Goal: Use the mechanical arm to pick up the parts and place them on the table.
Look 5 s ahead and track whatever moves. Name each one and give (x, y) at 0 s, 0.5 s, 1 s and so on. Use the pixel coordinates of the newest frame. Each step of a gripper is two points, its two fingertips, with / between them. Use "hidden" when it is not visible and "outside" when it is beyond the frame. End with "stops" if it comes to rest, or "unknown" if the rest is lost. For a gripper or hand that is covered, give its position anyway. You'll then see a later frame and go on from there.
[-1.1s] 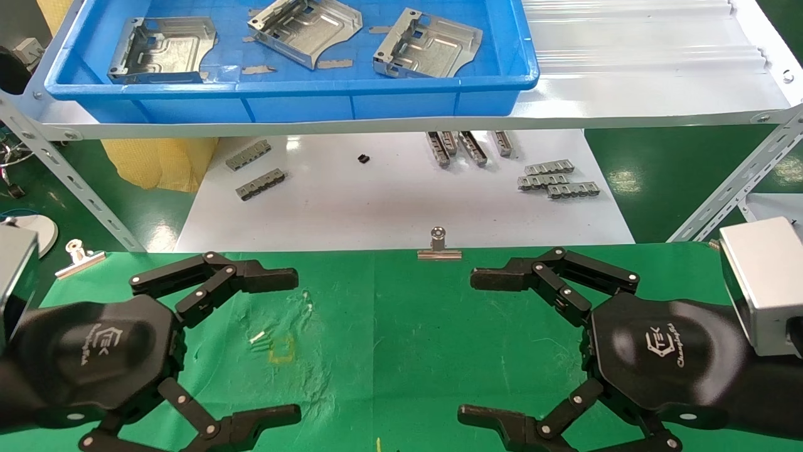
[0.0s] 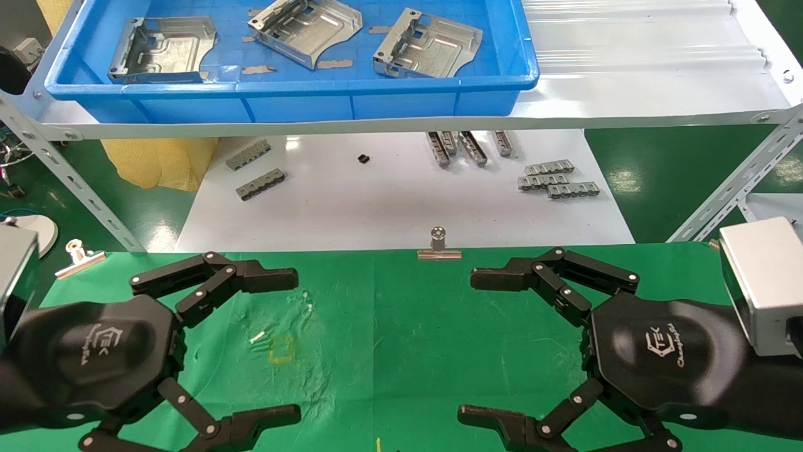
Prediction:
left gripper: (297, 279)/(300, 413) (297, 279)/(300, 413) (297, 279)/(300, 413) (297, 279)/(300, 413) (298, 186)/(304, 278) (298, 93)/(307, 143) (299, 0)/(311, 8) (297, 2)/(310, 12) (295, 4)/(307, 15) (295, 3)/(302, 10) outside
right gripper: (470, 279)/(458, 414) (462, 286)/(449, 401) (447, 309)/(439, 368) (442, 328)/(440, 342) (442, 329)/(441, 341) (442, 329)/(441, 340) (442, 330)/(442, 339) (442, 330)/(442, 339) (442, 328)/(441, 343) (446, 313)/(439, 363) (457, 291)/(445, 392)

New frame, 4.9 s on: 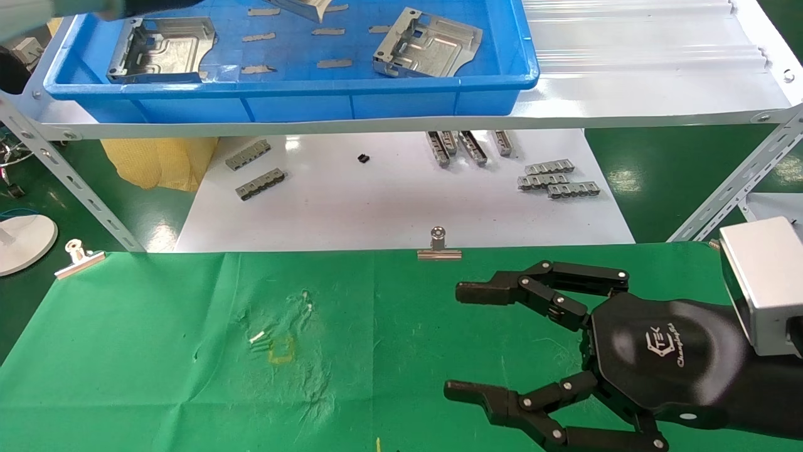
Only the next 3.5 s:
stamped metal bracket: (300, 0) (299, 131) (298, 263) (296, 352) (286, 333) (282, 325) stops
left gripper: outside outside (320, 266)/(327, 284) (321, 303)/(321, 321) (304, 286)/(303, 306) (295, 272)/(298, 302) (292, 260)/(301, 306) (289, 247)/(304, 310)
right gripper: (455, 293)/(444, 390) (462, 287)/(450, 400) (468, 281)/(456, 410) stops

